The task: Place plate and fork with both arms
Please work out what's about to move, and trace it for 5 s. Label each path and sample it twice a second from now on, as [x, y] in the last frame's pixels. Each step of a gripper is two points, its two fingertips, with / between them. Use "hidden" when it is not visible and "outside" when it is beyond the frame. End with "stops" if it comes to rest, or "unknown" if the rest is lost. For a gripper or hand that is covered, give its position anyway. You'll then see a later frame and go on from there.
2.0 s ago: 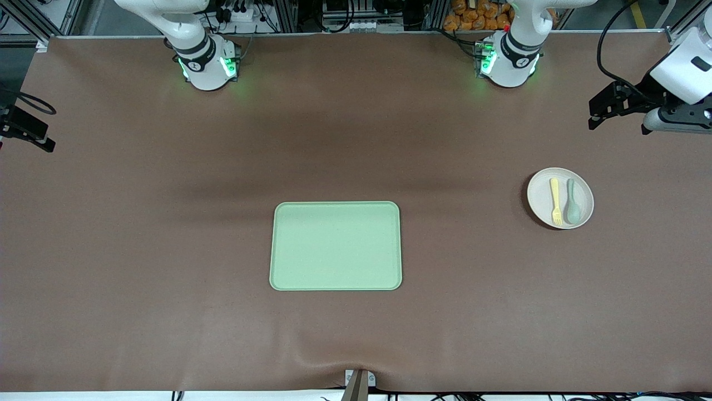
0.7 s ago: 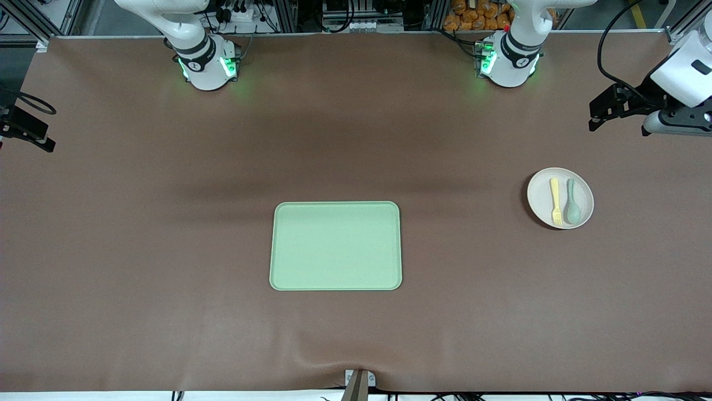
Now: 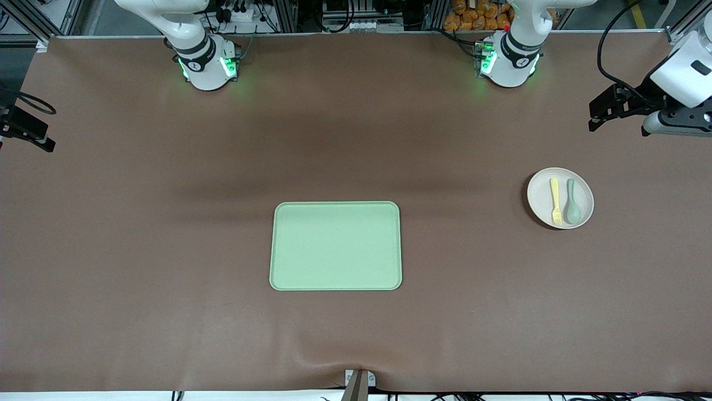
robot's left gripper: [592, 128]/[640, 132] [592, 128]/[640, 132] [592, 128]/[640, 132] [592, 131]/[640, 135] [624, 153]/[668, 150] [623, 193]/[658, 187] [600, 205]/[631, 201] [599, 196]/[627, 196] [584, 199]/[611, 202] [580, 200]/[606, 203] [581, 203]/[599, 205]

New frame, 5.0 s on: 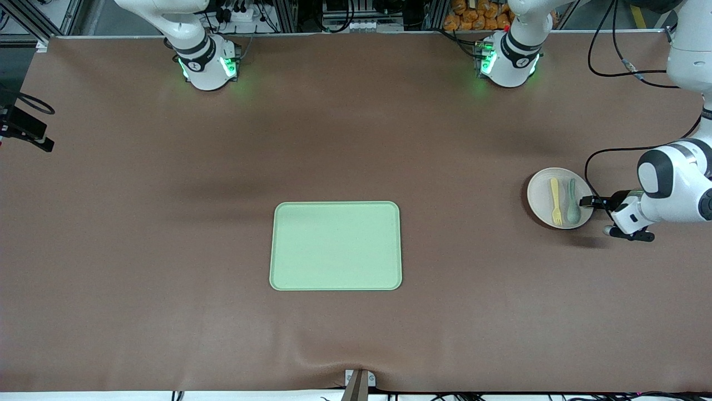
beige round plate: [561, 198] [562, 200] [563, 202] [561, 204] [558, 205] [536, 217] [481, 226] [427, 240] [387, 251] [369, 253] [364, 252]
yellow fork: [556, 202] [558, 205] [560, 206] [555, 209] [545, 209] [521, 221] [466, 229] [413, 244] [375, 254] [356, 256] [353, 256]
pale green spoon: [572, 202] [575, 204] [576, 205] [577, 206] [573, 206] [552, 219] [498, 228] [444, 242] [405, 251] [385, 250] [381, 249]
robot's left gripper: [581, 203]/[598, 205] [587, 205]/[591, 206] [589, 206]/[592, 207] [596, 206]/[598, 206] [591, 204]/[593, 205] [571, 218]/[573, 219] [516, 231]/[518, 232] [460, 242]/[461, 243] [415, 247]/[417, 247] [398, 248]/[399, 249] [392, 248]/[393, 248]

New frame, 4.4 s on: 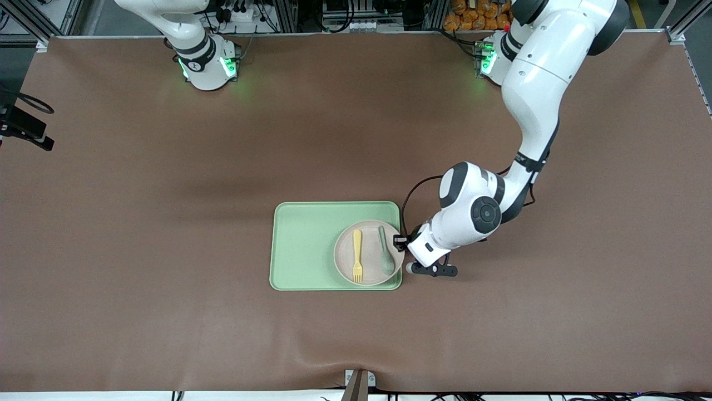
pale green spoon: [386, 251] [381, 249] [377, 248] [373, 247] [371, 244] stops
robot's left gripper: [399, 248]/[401, 248] [392, 248]/[394, 248] [387, 245]/[389, 245] [382, 245]/[393, 245] [387, 257]/[415, 256] [427, 261]/[458, 259] [474, 259]/[507, 254] [487, 245]/[522, 241] [511, 209]/[550, 205] [567, 179]/[608, 174] [578, 146]/[621, 142]
robot's right gripper: [0, 146]/[49, 146] [0, 146]/[49, 146] [1, 145]/[50, 145] [1, 145]/[50, 145] [13, 149]/[61, 148] [58, 167]/[104, 162] [116, 205]/[159, 192] [199, 246]/[236, 224] [277, 265]/[305, 242] [323, 268]/[342, 253] [338, 262]/[352, 251]

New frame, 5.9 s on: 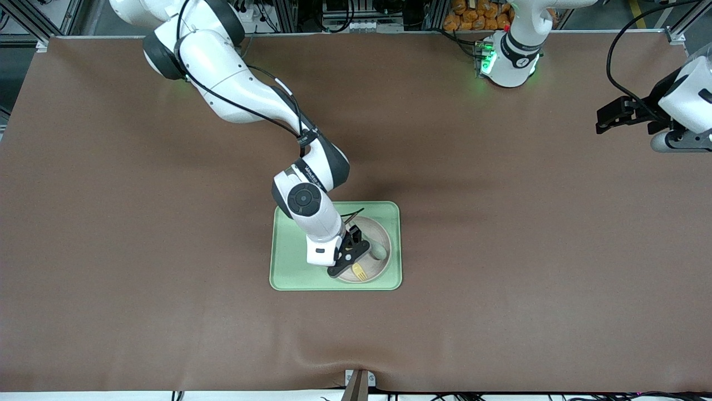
yellow fork: [350, 257] [350, 259] [350, 261] [332, 265] [314, 269] [302, 262] [299, 252] stops
robot's right gripper: [339, 263]/[353, 251] [342, 263]/[355, 252] [345, 261]/[349, 258] [344, 261]/[348, 258] [320, 270]/[325, 267] [297, 261]/[302, 260] [294, 248]/[299, 247] [294, 245]/[299, 244] [284, 248]/[305, 244] [262, 256]/[292, 252] [216, 268]/[249, 267]

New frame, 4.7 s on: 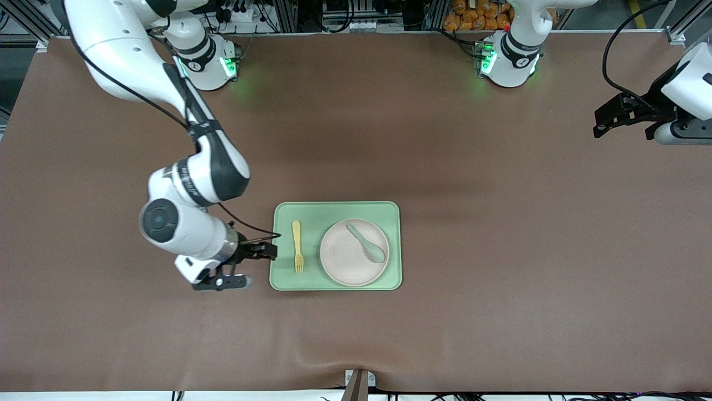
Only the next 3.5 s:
robot's right gripper: [240, 260]/[272, 257] [194, 264]/[228, 264] [123, 227]/[164, 227] [39, 182]/[87, 181] [49, 150]/[95, 150] [46, 166]/[92, 166] [35, 165]/[83, 166] [33, 165]/[81, 166]

